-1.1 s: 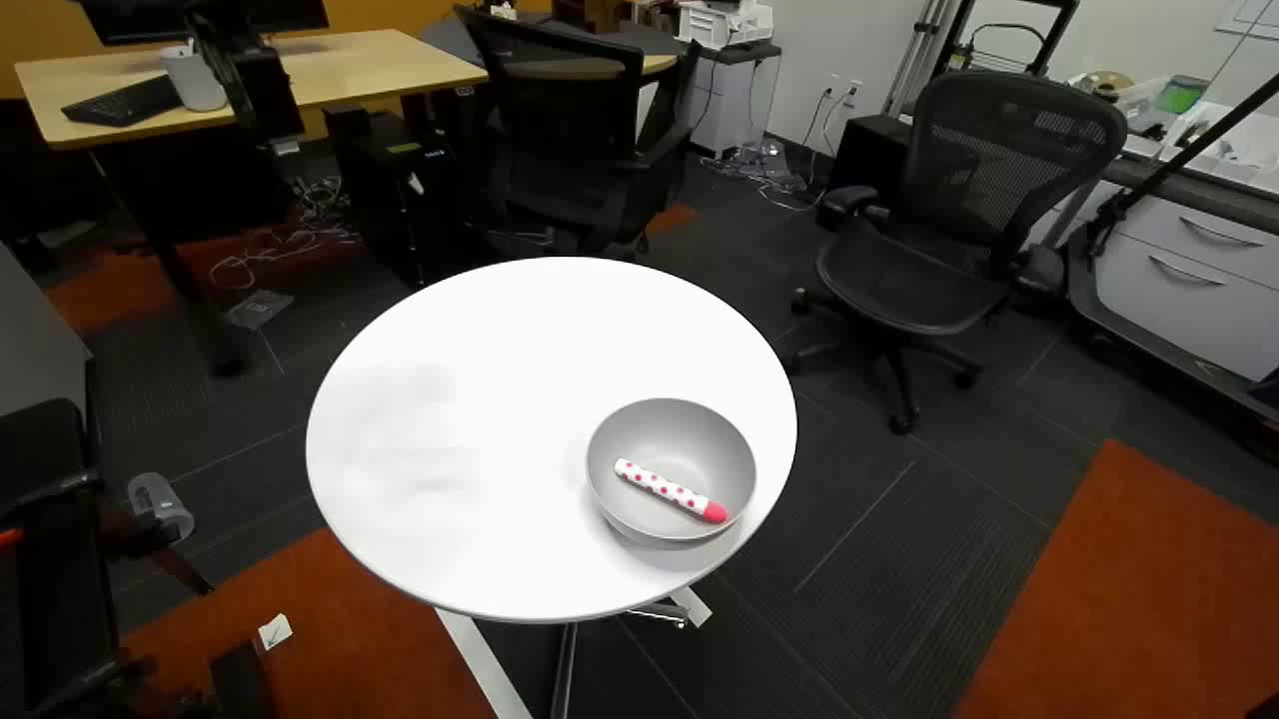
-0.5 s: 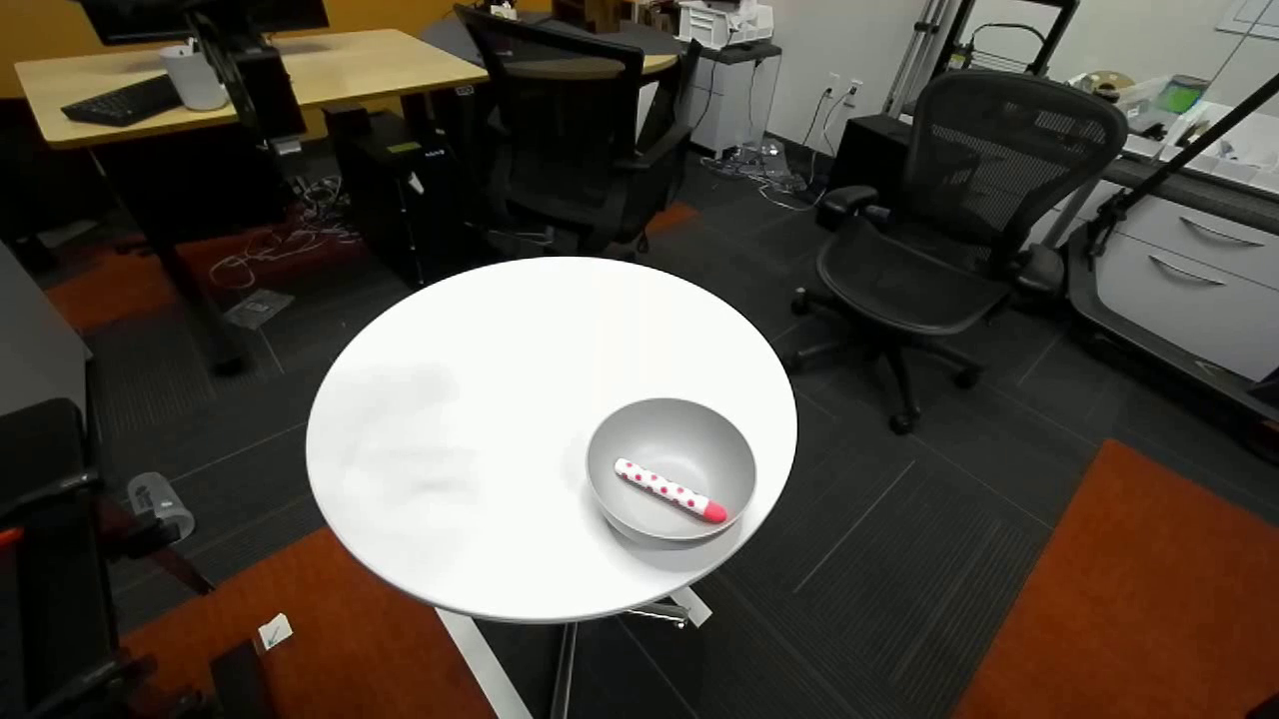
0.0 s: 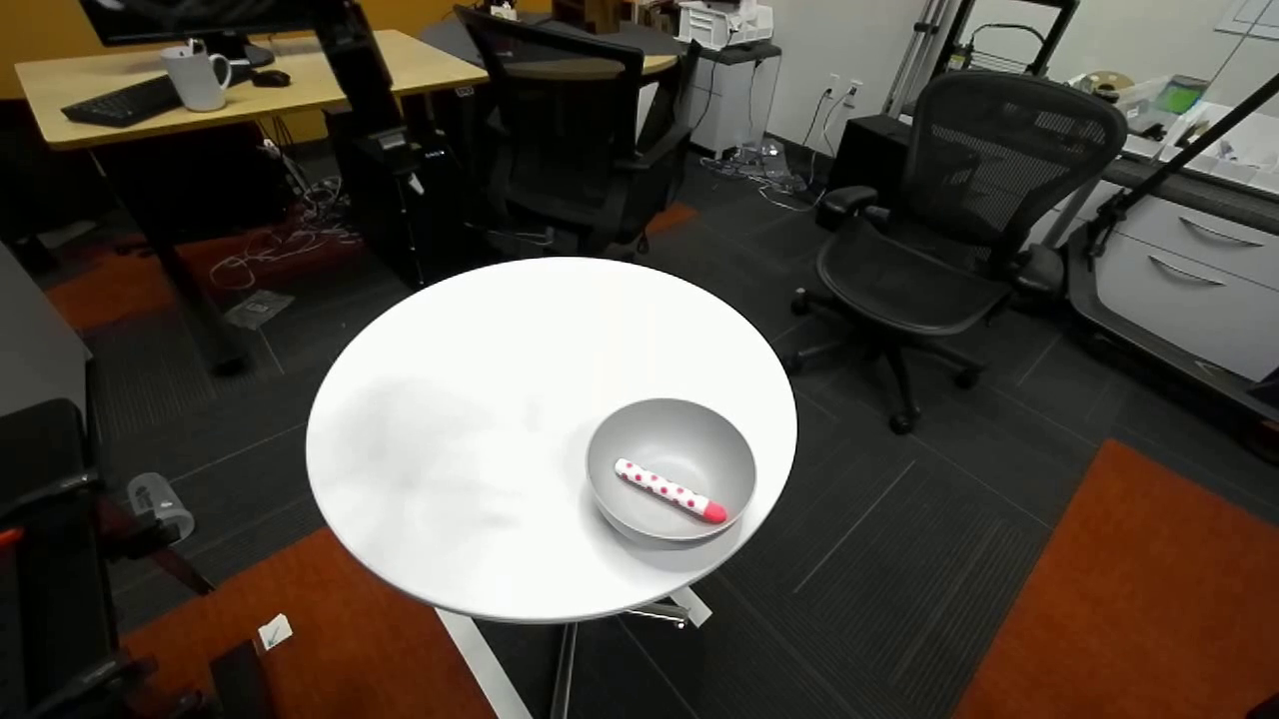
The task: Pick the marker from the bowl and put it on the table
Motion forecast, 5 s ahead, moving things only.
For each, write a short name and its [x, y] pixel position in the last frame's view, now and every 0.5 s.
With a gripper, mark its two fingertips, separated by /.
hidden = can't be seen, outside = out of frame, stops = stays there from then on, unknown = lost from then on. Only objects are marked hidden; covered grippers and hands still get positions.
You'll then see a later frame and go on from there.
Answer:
white marker with pink dots and pink cap: [671, 491] [671, 491] [671, 491] [671, 491] [671, 491] [671, 491] [671, 491] [671, 491] [671, 490] [671, 489] [692, 435]
gripper: [411, 163]/[388, 110] [606, 285]/[603, 221] [659, 374]/[688, 311] [639, 405]/[686, 354] [632, 437]/[682, 387] [666, 465]/[713, 409] [666, 488]/[709, 431] [656, 509]/[698, 453] [665, 515]/[692, 473] [677, 509]/[685, 496] [704, 476]/[712, 462]

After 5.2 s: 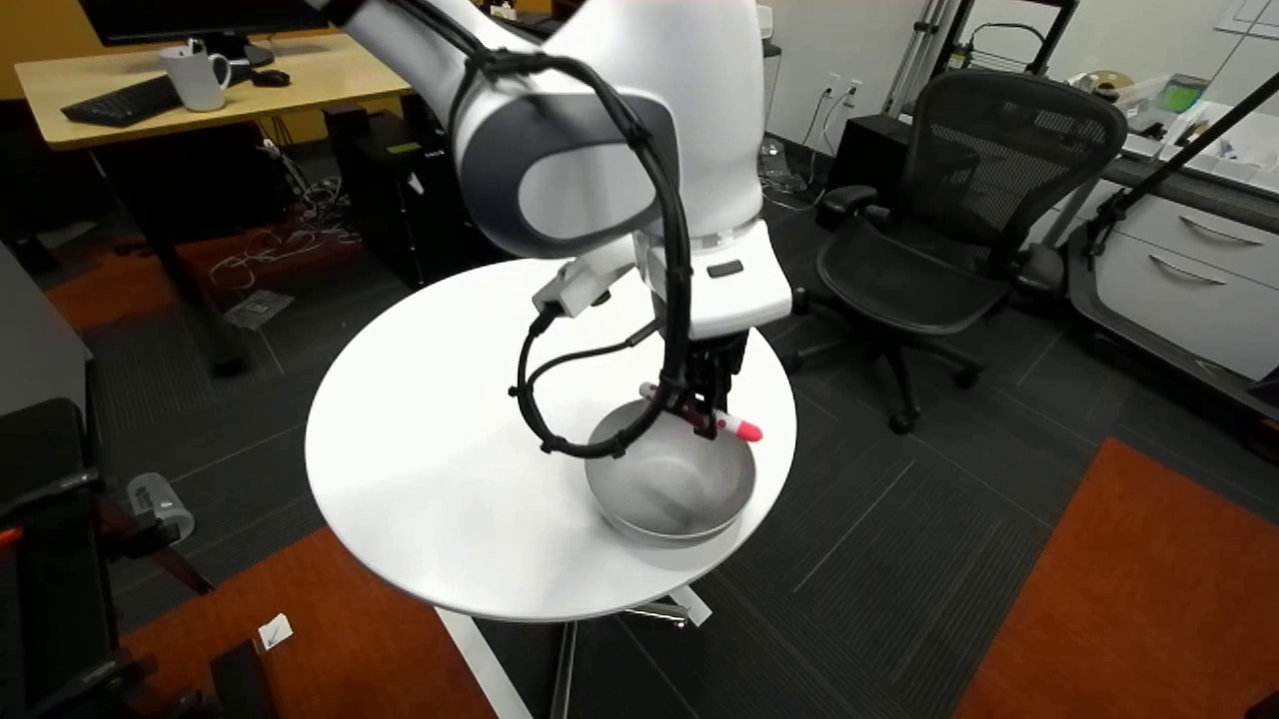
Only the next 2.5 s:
white marker with pink dots and pink cap: [701, 411] [610, 286] [525, 225] [504, 261] [500, 310] [512, 346]
gripper: [708, 435]/[717, 421] [627, 305]/[632, 291] [536, 233]/[537, 222] [514, 279]/[512, 269] [515, 309]/[512, 300] [534, 320]/[522, 289]

